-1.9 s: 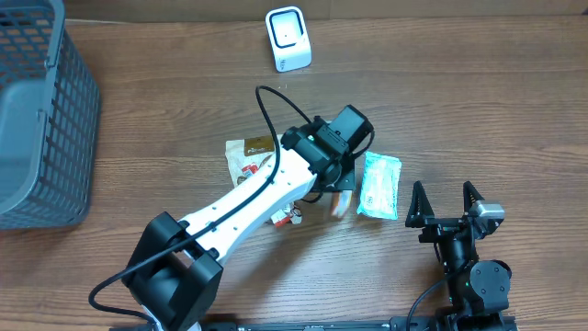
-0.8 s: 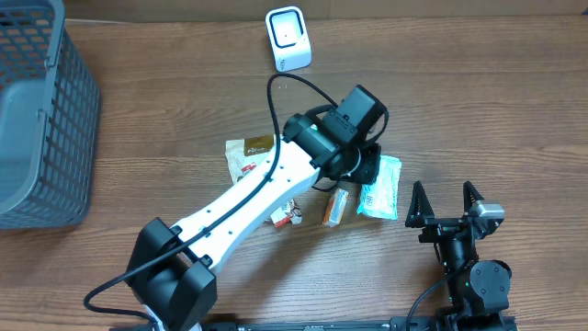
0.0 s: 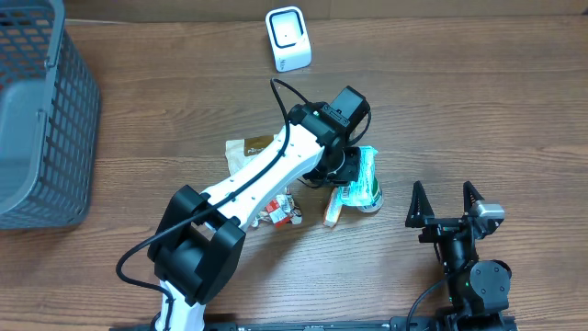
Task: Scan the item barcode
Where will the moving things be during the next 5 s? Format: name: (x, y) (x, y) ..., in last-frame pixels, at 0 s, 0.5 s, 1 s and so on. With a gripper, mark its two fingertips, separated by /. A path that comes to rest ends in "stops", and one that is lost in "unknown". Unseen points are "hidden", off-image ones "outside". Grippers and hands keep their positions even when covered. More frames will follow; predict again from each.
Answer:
small orange tissue pack: (335, 209) (335, 209) (338, 212) (351, 217) stops
teal wipes packet: (358, 177) (354, 184) (336, 191) (326, 201) stops
jar with green lid: (368, 195) (370, 188) (372, 181) (381, 182) hidden hidden hidden (379, 179) (376, 173) stops
robot's left gripper: (341, 182)/(346, 182) (341, 183)/(345, 184) (346, 182)/(352, 183) (347, 182)/(361, 184) (355, 186)/(385, 197) (353, 192)/(383, 204) (356, 189)/(385, 200) (353, 185)/(381, 195) (350, 162)/(380, 171) (333, 134)/(371, 132) (325, 142)/(352, 127)

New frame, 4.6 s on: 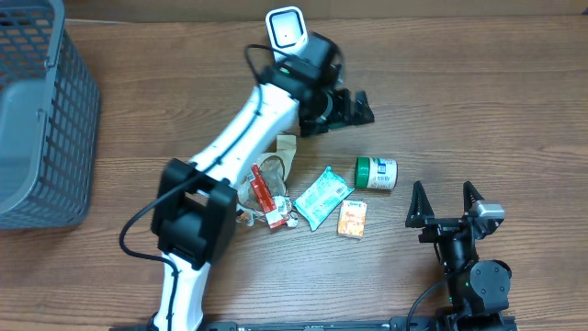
robot's left gripper: (331, 129)/(371, 120) (318, 147)/(347, 131) (239, 149)/(271, 129) (168, 155)/(206, 134) (166, 137)/(203, 115) stops
robot's right gripper: (418, 184)/(464, 183) (418, 184)/(464, 183) (418, 184)/(464, 183) (418, 184)/(464, 183) (418, 184)/(464, 183) (418, 184)/(464, 183) (424, 182)/(471, 184) (406, 188)/(442, 183) (452, 188)/(491, 181) (433, 155)/(489, 158) (384, 118)/(421, 115)

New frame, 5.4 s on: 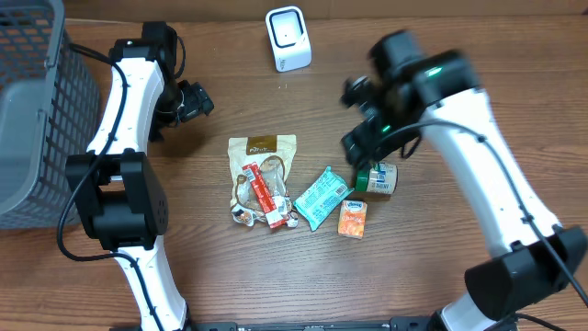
robot's right gripper: (351, 163)/(383, 138) (350, 188)/(374, 158) (354, 187)/(373, 158) (357, 188)/(370, 163) (356, 189)/(371, 162) (354, 185)/(370, 159) (365, 175)/(389, 153) (360, 170)/(395, 149) (347, 136)/(390, 120) (355, 156)/(390, 146) (357, 161)/(389, 151)

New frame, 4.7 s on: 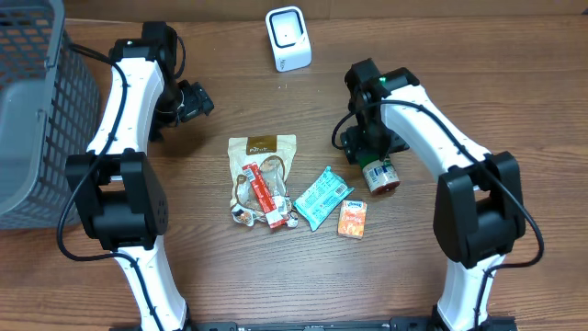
jar with green lid: (379, 172) (379, 172) (378, 174) (387, 154) (397, 135) (400, 132) (394, 139) (392, 145) (392, 148) stops
robot's right gripper: (355, 161)/(388, 152) (357, 164)/(389, 154) (361, 167)/(387, 159) (357, 151)/(384, 144) (385, 108)/(417, 108) (388, 116)/(417, 118) (386, 125)/(412, 128) (378, 126)/(419, 132) (393, 109)/(440, 118) (391, 132)/(432, 147) (385, 130)/(424, 147)

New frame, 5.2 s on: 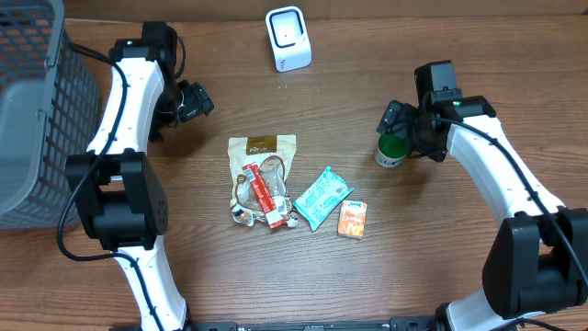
jar with green lid: (391, 150) (393, 156) (394, 161) (396, 165) (397, 165) (393, 166) (388, 168) (388, 168) (384, 168) stops
robot's right gripper: (385, 126)/(422, 145) (384, 138)/(410, 152) (384, 162)/(417, 168) (383, 163)/(419, 170) (388, 162)/(414, 172) (383, 168)/(410, 169) (369, 166)/(410, 168) (371, 161)/(412, 167) (375, 158)/(411, 165) (363, 161)/(401, 162) (366, 167)/(402, 167)

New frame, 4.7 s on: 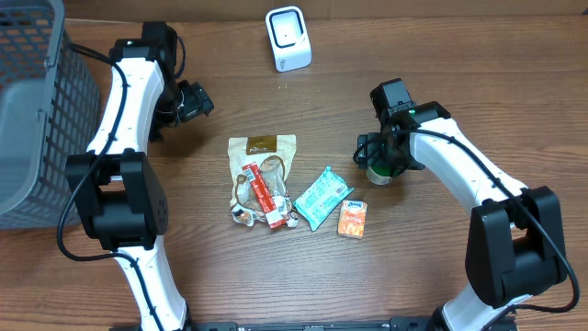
jar with green lid: (380, 167) (380, 167) (380, 167) (374, 142) (365, 111) (355, 68) (337, 26) (307, 11) (294, 4) (296, 9) (293, 5)
robot's right gripper: (365, 161)/(402, 161) (365, 167)/(400, 167) (369, 165)/(397, 165) (373, 137)/(403, 137) (360, 98)/(392, 101) (343, 63)/(373, 66) (327, 16)/(356, 17) (294, 5)/(319, 4) outside (284, 5)/(305, 9) outside/(302, 0)

